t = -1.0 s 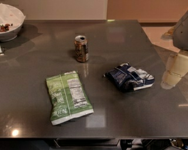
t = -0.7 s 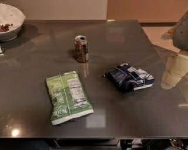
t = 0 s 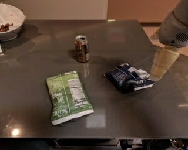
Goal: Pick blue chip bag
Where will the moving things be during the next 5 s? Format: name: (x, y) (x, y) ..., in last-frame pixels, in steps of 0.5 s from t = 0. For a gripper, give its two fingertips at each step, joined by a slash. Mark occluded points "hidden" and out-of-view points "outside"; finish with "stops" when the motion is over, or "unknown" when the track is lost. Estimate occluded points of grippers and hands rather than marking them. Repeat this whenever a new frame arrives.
blue chip bag: (130, 77) (130, 77) (130, 77) (130, 77) (130, 77) (129, 77) (128, 77) (130, 75) (134, 68) (137, 57) (141, 46)
robot gripper: (154, 79)/(155, 66) (146, 83)/(148, 69) (138, 88)/(140, 73) (133, 92)/(136, 76) (130, 95)/(132, 79) (129, 92)/(131, 81) (129, 88)/(130, 83) (133, 80)/(133, 77) (139, 72)/(138, 69) (143, 60)/(142, 58) (147, 49)/(146, 46)

